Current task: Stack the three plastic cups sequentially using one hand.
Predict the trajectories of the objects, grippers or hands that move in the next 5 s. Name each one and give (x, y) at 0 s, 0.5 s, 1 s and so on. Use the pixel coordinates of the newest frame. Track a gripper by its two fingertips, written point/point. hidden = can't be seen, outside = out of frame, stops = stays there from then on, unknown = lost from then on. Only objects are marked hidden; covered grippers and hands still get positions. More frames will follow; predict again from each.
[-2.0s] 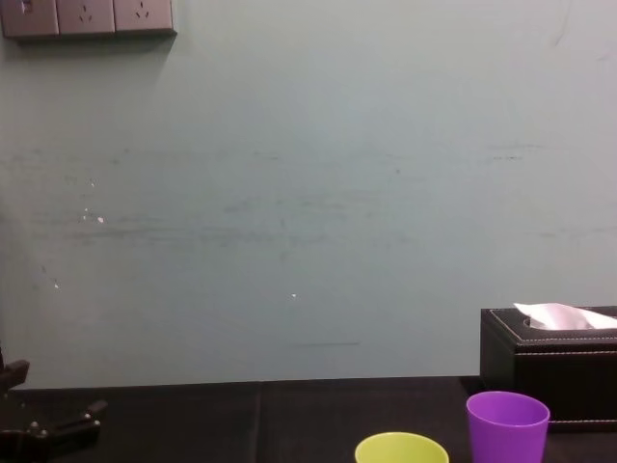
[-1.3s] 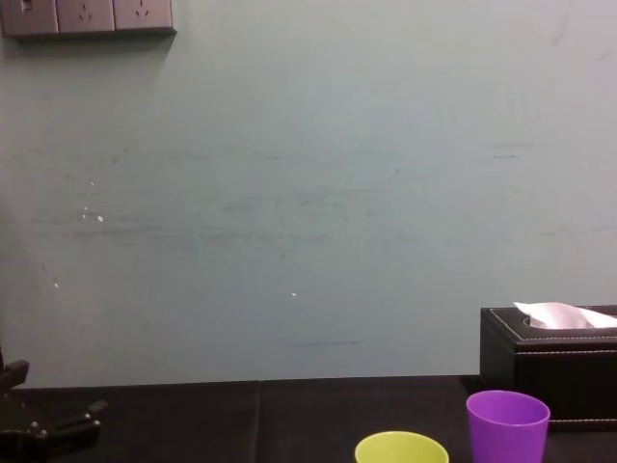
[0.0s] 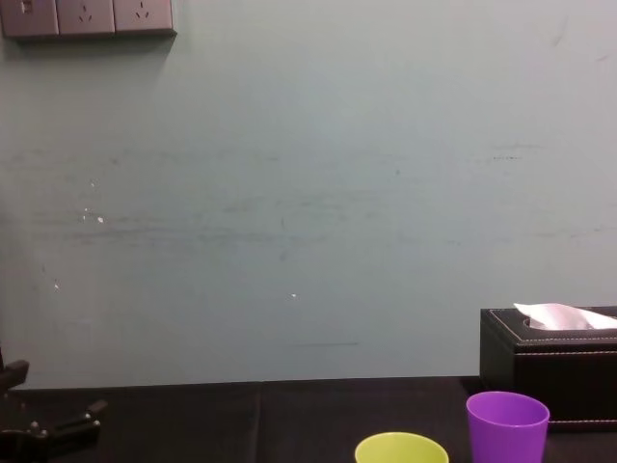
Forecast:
blue plastic cup: hidden hidden hidden hidden (605, 461) (605, 410) (574, 384) (544, 358) (528, 350) (522, 356) (517, 361)
right gripper: outside outside outside outside outside (584, 415)/(615, 390) (548, 380)/(586, 358) (512, 346)/(554, 325) (494, 335)/(538, 315) (489, 340)/(533, 320) (484, 344)/(528, 325)

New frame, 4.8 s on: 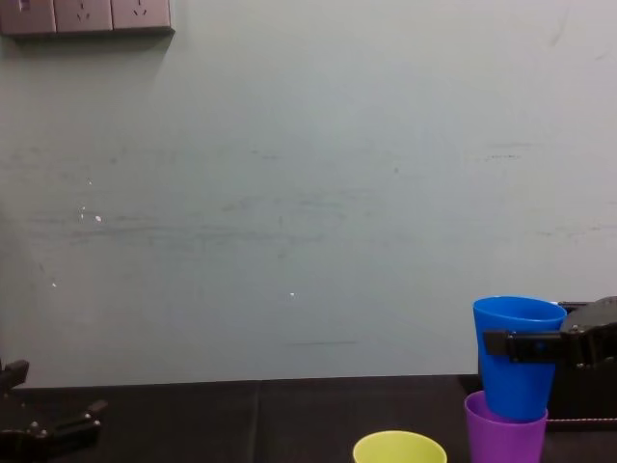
blue plastic cup: (519, 359) (515, 365) (511, 377) (508, 391) (507, 419) (507, 436) stops
right gripper: (486, 342)/(529, 323) (482, 349)/(526, 328) (479, 361)/(522, 340) (476, 372)/(519, 349) (473, 375)/(522, 345) (471, 377)/(523, 343) (471, 376)/(523, 342) (488, 364)/(537, 333) (498, 372)/(548, 344) (487, 413)/(534, 395) (475, 455)/(520, 445)

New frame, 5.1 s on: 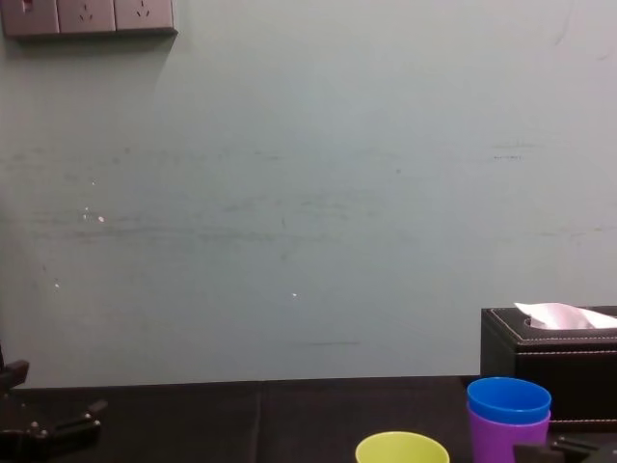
right gripper: (472, 461)/(517, 455) (454, 461)/(498, 461) (431, 461)/(476, 461) (412, 461)/(459, 461) (397, 461)/(443, 461) (387, 461)/(432, 461) (379, 461)/(425, 461) (366, 461)/(415, 455) (358, 461)/(407, 451) stops

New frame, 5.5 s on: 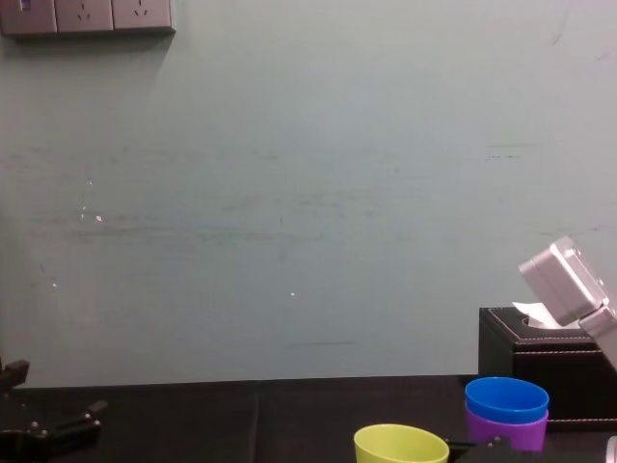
yellow-green plastic cup: (399, 461) (421, 419) (442, 375) (465, 352) (488, 345) (511, 338) (516, 342) (516, 350) (516, 361) (512, 378) (510, 402)
right gripper: (364, 461)/(405, 458) (386, 418)/(428, 406) (407, 374)/(451, 354) (429, 351)/(474, 329) (452, 343)/(496, 321) (475, 335)/(519, 314) (480, 340)/(524, 319) (480, 347)/(524, 326) (481, 358)/(525, 336) (477, 368)/(524, 344) (475, 369)/(528, 341)

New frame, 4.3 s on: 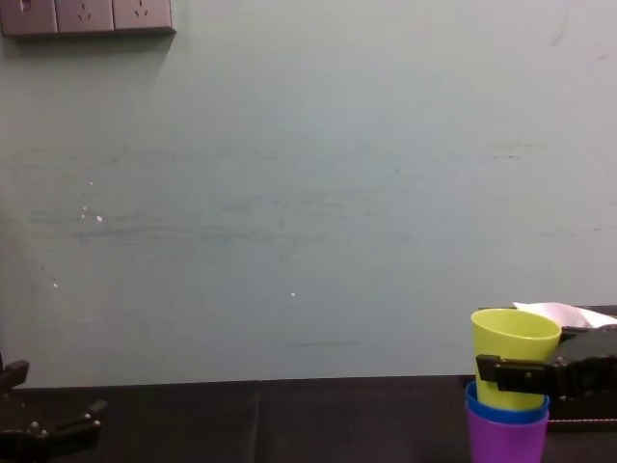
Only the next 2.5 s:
yellow-green plastic cup: (513, 371) (511, 387) (508, 425) stops
right gripper: (478, 367)/(523, 345) (475, 368)/(525, 342) (474, 369)/(532, 338) (503, 358)/(567, 327) (606, 374)/(615, 343) outside

